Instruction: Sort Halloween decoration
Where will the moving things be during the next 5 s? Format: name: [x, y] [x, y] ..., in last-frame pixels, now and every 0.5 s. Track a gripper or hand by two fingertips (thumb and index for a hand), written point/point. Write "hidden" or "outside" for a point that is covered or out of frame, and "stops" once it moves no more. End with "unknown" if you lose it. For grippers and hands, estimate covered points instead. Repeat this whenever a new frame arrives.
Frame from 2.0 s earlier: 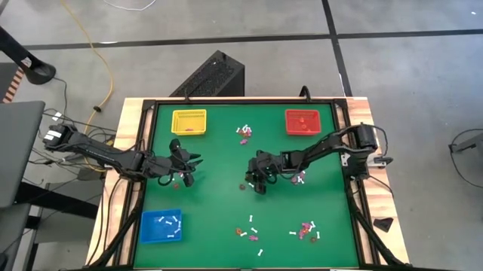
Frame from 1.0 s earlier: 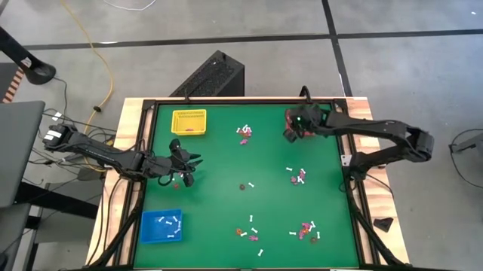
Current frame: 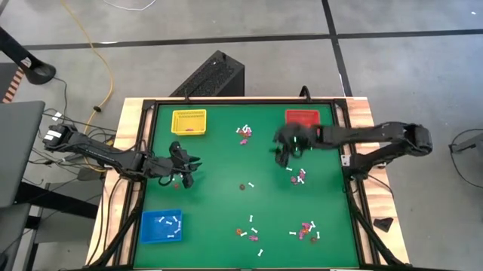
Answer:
white toy bone: [181, 175] hidden hidden hidden hidden hidden hidden hidden hidden hidden [170, 221]
robot's left gripper: [201, 160]/[202, 163] [183, 172]/[185, 174] [172, 176]/[175, 181] [169, 177]/[172, 182] [177, 181]/[177, 181] [181, 212]/[181, 212] [168, 227]/[168, 227] [167, 224]/[168, 226] [181, 212]/[181, 218] [226, 204]/[225, 209] [224, 193]/[223, 198]
robot's right gripper: [268, 153]/[272, 144] [265, 193]/[264, 180] [267, 192]/[266, 180] [267, 192]/[266, 180] [267, 192]/[266, 180] [266, 192]/[265, 179] [265, 190]/[264, 178] [265, 190]/[264, 178] [270, 203]/[269, 191] [287, 229]/[284, 216] [296, 234]/[298, 222]

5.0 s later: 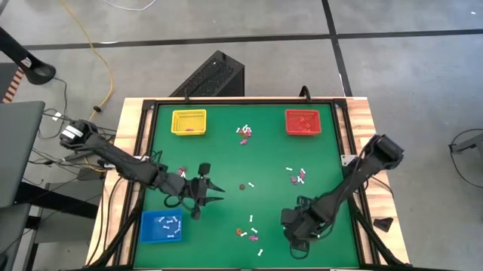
white toy bone: hidden hidden hidden hidden [229, 225] [205, 223] [174, 221] stops
robot's left gripper: [224, 193]/[223, 198] [224, 192]/[223, 198] [223, 188]/[222, 194] [207, 173]/[208, 179] [205, 168]/[205, 173] [201, 160]/[202, 164] [193, 161]/[195, 165] stops
robot's right gripper: [296, 234]/[298, 222] [294, 239]/[295, 228] [294, 236]/[294, 231] [294, 237]/[294, 237] [241, 224]/[241, 223] [194, 220]/[193, 220] [176, 220]/[176, 220] [176, 220]/[175, 217] [193, 217]/[190, 209] [271, 207]/[270, 199] [292, 185]/[295, 179]

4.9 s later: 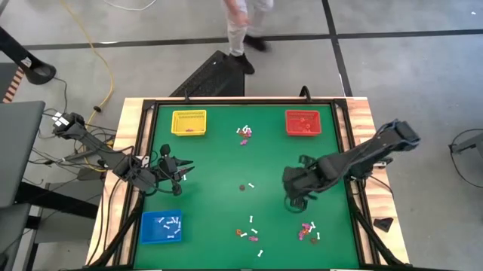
hand on the left: [247, 20]/[243, 25] outside outside outside outside [277, 93]/[275, 96] [278, 31]/[275, 36] outside outside outside outside
hand on the right: outside outside [297, 79]/[299, 84] outside outside [303, 82]/[305, 87] [295, 30]/[296, 35] outside outside outside outside
robot's right gripper: [292, 187]/[294, 181] [291, 179]/[297, 173] [292, 187]/[298, 179] [292, 182]/[295, 178] [265, 174]/[265, 174] [266, 182]/[268, 179] [271, 188]/[276, 180] [277, 186]/[281, 180] [277, 185]/[278, 183] [252, 179]/[253, 177] [250, 180]/[251, 177]

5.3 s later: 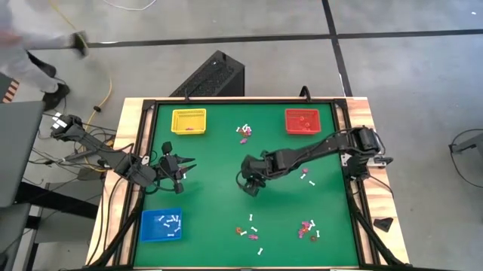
robot's left gripper: [196, 160]/[197, 164] [226, 174]/[226, 178] [251, 170]/[252, 172] [251, 170]/[255, 171] [248, 172]/[254, 175] [251, 177]/[257, 181] [250, 177]/[256, 181] [251, 180]/[256, 184] [252, 179]/[252, 179] [217, 136]/[218, 137] [196, 124]/[197, 125]
robot's right gripper: [249, 180]/[252, 173] [275, 173]/[280, 165] [290, 164]/[296, 157] [294, 172]/[298, 163] [294, 164]/[299, 156] [293, 160]/[298, 153] [292, 161]/[298, 153] [292, 161]/[298, 153] [292, 162]/[298, 155] stops

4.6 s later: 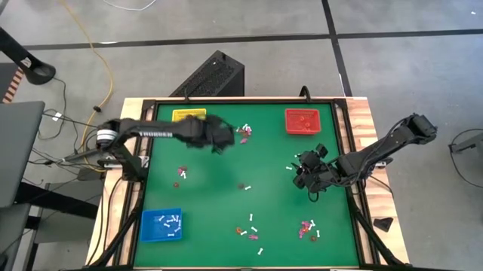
robot's left gripper: [207, 130]/[207, 130] [195, 124]/[195, 124] [192, 122]/[196, 124] [177, 133]/[182, 137] [181, 173]/[184, 177] [176, 181]/[179, 186] [175, 182]/[179, 188] [172, 183]/[176, 190] [178, 180]/[182, 187] [175, 182]/[178, 189] [174, 185]/[178, 192]
robot's right gripper: [292, 163]/[297, 156] [292, 165]/[297, 158] [292, 165]/[297, 158] [291, 168]/[296, 160] [291, 170]/[295, 162] [285, 173]/[289, 165] stops

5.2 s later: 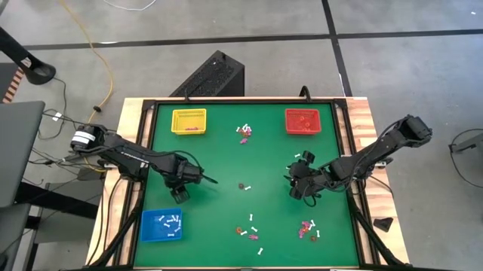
robot's left gripper: [174, 186]/[178, 193] [176, 185]/[179, 192] [177, 185]/[181, 192] [177, 186]/[180, 193] [178, 187]/[180, 190] [198, 187]/[200, 190] [238, 165]/[239, 169] [287, 128]/[289, 131] [293, 119]/[295, 123] [280, 115]/[283, 123] [240, 141]/[240, 150]
robot's right gripper: [284, 176]/[287, 167] [284, 176]/[287, 167] [284, 176]/[287, 167] [284, 176]/[287, 167] [284, 176]/[287, 167] [284, 176]/[287, 167] [286, 178]/[289, 169] [291, 175]/[294, 167] [288, 178]/[292, 170] [291, 182]/[294, 174] [300, 178]/[303, 170]

